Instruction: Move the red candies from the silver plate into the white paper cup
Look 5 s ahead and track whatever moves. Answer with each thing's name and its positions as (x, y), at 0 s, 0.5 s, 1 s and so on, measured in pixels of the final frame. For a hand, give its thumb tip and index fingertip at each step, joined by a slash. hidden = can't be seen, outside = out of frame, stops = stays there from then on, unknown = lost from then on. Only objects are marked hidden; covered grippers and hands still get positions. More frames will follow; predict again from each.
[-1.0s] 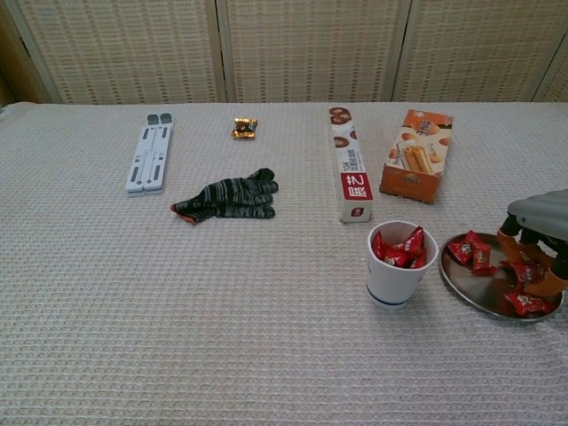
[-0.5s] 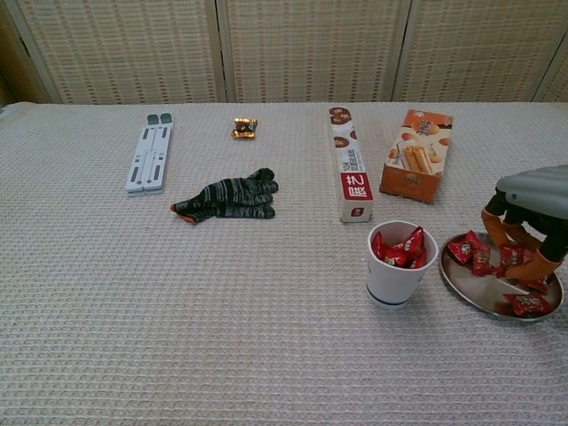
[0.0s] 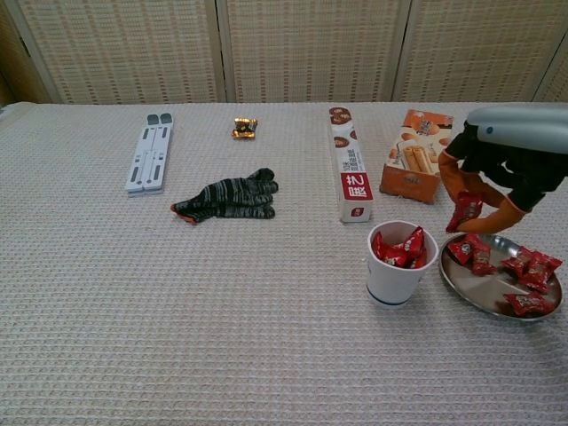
red wrapped candy: (465, 211) (438, 229) (414, 246) stops
red wrapped candy: (481, 258) (481, 258) (481, 258) (481, 258) (481, 258) (482, 260) (489, 266) (493, 260) (487, 221) (445, 212) (423, 227)
robot hand with orange fingertips: (458, 228)/(460, 201) (439, 238)/(432, 213) (426, 251)/(406, 223) (465, 241)/(441, 206) (505, 253)/(481, 218) (511, 272)/(490, 240) (503, 280)/(491, 251) (499, 273)/(496, 247) (493, 236)/(494, 209) (447, 227)/(450, 201) (430, 241)/(427, 217)

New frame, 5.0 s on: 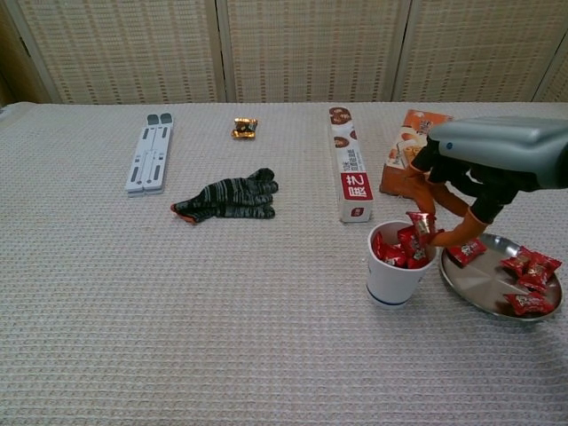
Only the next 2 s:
red wrapped candy: (423, 227) (416, 229) (409, 241) stops
robot hand with orange fingertips: (430, 241)/(427, 217) (429, 241)/(415, 212) (435, 240)/(413, 204) (488, 210)/(471, 174) (530, 186)/(518, 149)

